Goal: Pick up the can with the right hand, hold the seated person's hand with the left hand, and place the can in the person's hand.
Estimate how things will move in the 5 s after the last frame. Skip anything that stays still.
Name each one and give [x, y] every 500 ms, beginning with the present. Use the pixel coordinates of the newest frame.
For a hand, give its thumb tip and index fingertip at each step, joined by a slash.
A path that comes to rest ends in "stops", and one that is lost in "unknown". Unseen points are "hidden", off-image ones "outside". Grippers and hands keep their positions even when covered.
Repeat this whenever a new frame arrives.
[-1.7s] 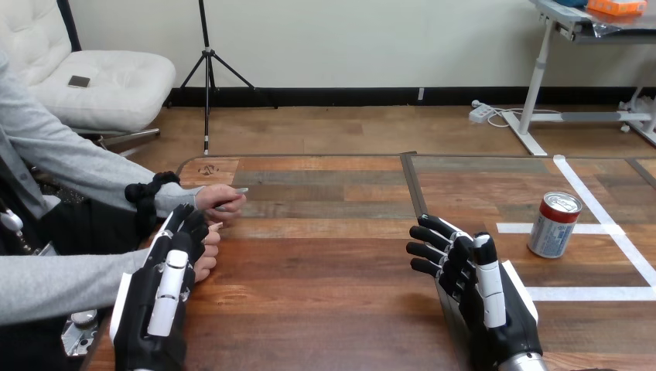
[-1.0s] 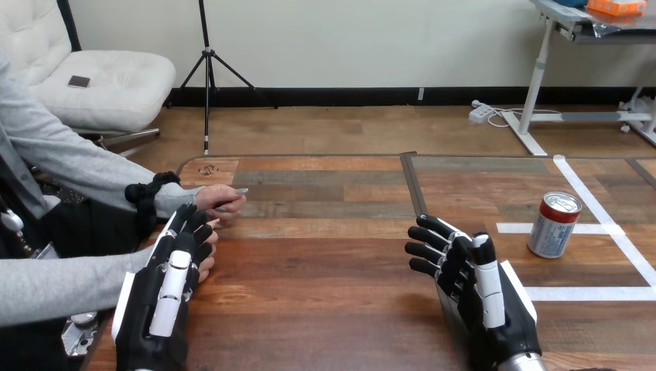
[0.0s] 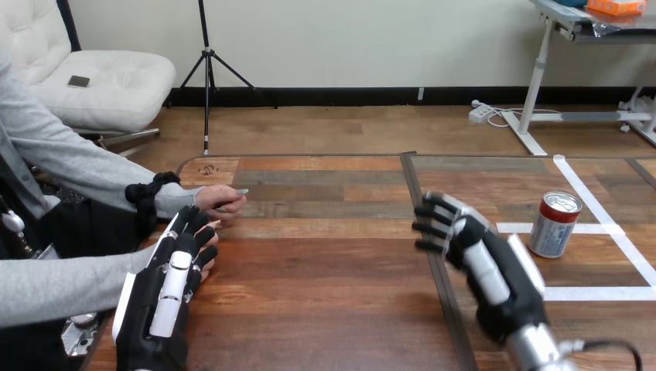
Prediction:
left robot hand: [187, 237]/[193, 207] [187, 237]/[194, 208] [188, 237]/[195, 208] [188, 237]/[196, 208] [187, 237]/[197, 208] [187, 237]/[199, 208] [188, 237]/[200, 208] [190, 237]/[202, 207] [190, 237]/[203, 207] [191, 237]/[205, 208] [192, 238]/[208, 210]
right robot hand: [458, 220]/[425, 196] [483, 176]/[454, 148] [509, 128]/[485, 98] [534, 84]/[516, 57] [549, 71]/[542, 49] [558, 84]/[568, 65] [563, 101]/[592, 81] [557, 127]/[605, 97] [546, 150]/[609, 110] [537, 167]/[608, 126] [531, 179]/[603, 139]

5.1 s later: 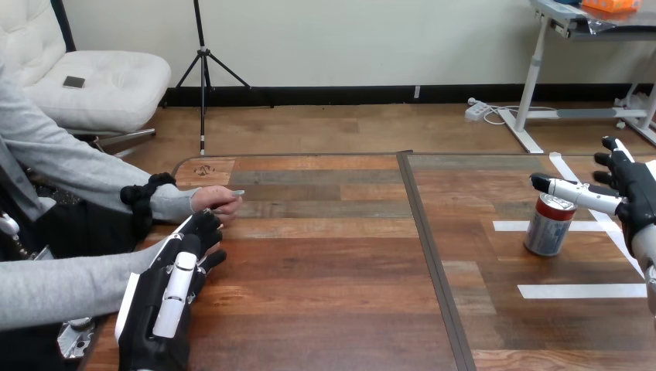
left robot hand: [192, 238]/[209, 210] [193, 239]/[212, 211] [193, 239]/[213, 213] [194, 240]/[214, 214] [194, 240]/[215, 215] [195, 240]/[218, 217] stops
right robot hand: [531, 179]/[603, 140] [525, 191]/[596, 150] [523, 202]/[587, 158] [521, 209]/[580, 166] [518, 218]/[575, 176] [518, 221]/[573, 179] [516, 227]/[569, 185] [514, 233]/[563, 190] [510, 236]/[560, 192] [506, 239]/[557, 194] [506, 240]/[554, 195]

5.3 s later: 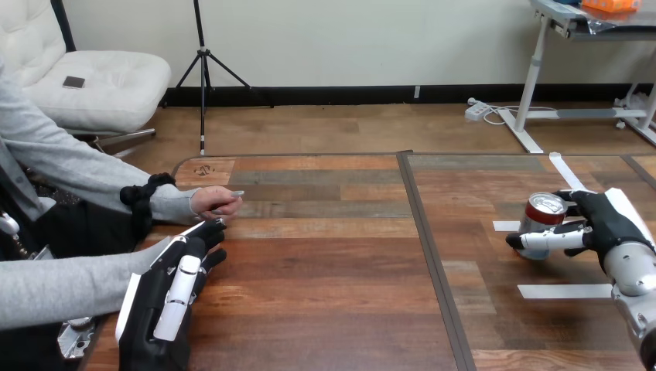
silver can with red band: [540, 225] [535, 232] [530, 235] [526, 237] [523, 238] [521, 238] [519, 239] [513, 239] [507, 239] [505, 240] [502, 237]
left robot hand: [196, 241]/[222, 220] [197, 242]/[222, 221] [197, 242]/[222, 221] [198, 242]/[222, 221] [198, 242]/[222, 222] [198, 242]/[222, 222] [198, 242]/[222, 222] [223, 249]/[237, 223] [242, 255]/[237, 206] [242, 262]/[220, 184] [223, 252]/[199, 163]
right robot hand: [506, 240]/[551, 195] [511, 235]/[545, 197] [508, 232]/[539, 200] [504, 229]/[534, 202] [501, 229]/[531, 203] [499, 231]/[528, 203] [497, 232]/[526, 203] [491, 234]/[518, 203] [486, 235]/[512, 203] [485, 236]/[510, 203] [482, 233]/[507, 200]

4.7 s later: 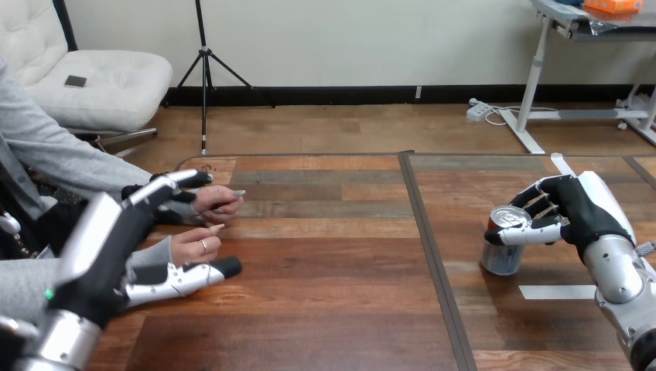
silver can with red band: [505, 240] [499, 236] [497, 229] [498, 228] [502, 226] stops
left robot hand: [240, 264]/[211, 177] [212, 243]/[191, 154] [201, 223]/[187, 131] [204, 250]/[200, 158] [205, 285]/[209, 198] [203, 307]/[213, 223] [200, 310]/[211, 224] [195, 314]/[202, 230] [182, 323]/[187, 237] [173, 327]/[177, 240] [170, 328]/[173, 240]
right robot hand: [485, 236]/[510, 203] [480, 231]/[504, 199] [478, 226]/[501, 193] [478, 224]/[501, 192] [483, 224]/[506, 190] stops
human hand on the right: [223, 225]/[219, 243] [224, 225]/[220, 243] [227, 232]/[222, 249] [223, 234]/[219, 252] [224, 236]/[219, 254] [225, 240]/[221, 256] [226, 242]/[222, 258] [227, 243]/[222, 258] [229, 244]/[224, 260] [240, 247]/[232, 262] [250, 251]/[240, 265]

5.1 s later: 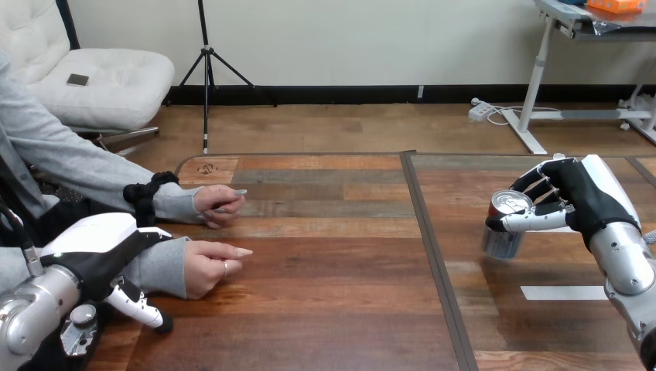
left robot hand: [169, 328]/[172, 240] [165, 327]/[171, 239] [164, 320]/[169, 240] [165, 309]/[168, 243] [166, 298]/[166, 246] [167, 297]/[165, 245] [167, 296]/[164, 244] [169, 295]/[165, 243] [174, 292]/[169, 240] [182, 281]/[174, 228] [193, 270]/[183, 214]
human hand on the right: [252, 252]/[242, 265] [254, 253]/[243, 265] [256, 254]/[244, 266] [257, 256]/[245, 268] [257, 257]/[246, 270] [257, 255]/[246, 269] [256, 254]/[247, 268] [257, 250]/[249, 265] [262, 242]/[261, 257] [267, 224]/[285, 248] [276, 207]/[303, 241]

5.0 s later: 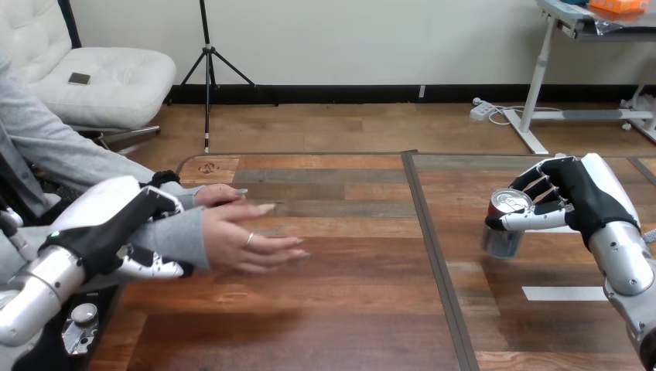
silver can with red band: [505, 222] [503, 222] [497, 220] [476, 212] [456, 202] [442, 194] [417, 193] [397, 194] [382, 193] [364, 194] [349, 197]
left robot hand: [193, 270]/[183, 214] [201, 259]/[191, 203] [204, 260]/[194, 203] [207, 260]/[197, 203] [211, 258]/[200, 202] [216, 259]/[205, 202] [224, 259]/[213, 203] [233, 257]/[222, 202] [243, 250]/[231, 196] [250, 248]/[239, 193] [253, 248]/[241, 193]
right robot hand: [485, 220]/[508, 188] [483, 220]/[506, 188] [478, 218]/[501, 184] [458, 212]/[482, 175] [437, 203]/[460, 164] [423, 196]/[446, 156] [401, 196]/[420, 155] [380, 198]/[397, 156] [366, 197]/[384, 154] [348, 199]/[365, 156] [332, 204]/[349, 160]
human hand on the right: [276, 207]/[303, 241] [284, 197]/[315, 231] [287, 198]/[318, 231] [290, 198]/[321, 230] [294, 196]/[325, 229] [297, 196]/[328, 230] [304, 194]/[336, 231] [312, 191]/[345, 232] [319, 183]/[355, 225] [326, 181]/[359, 223] [324, 183]/[361, 225]

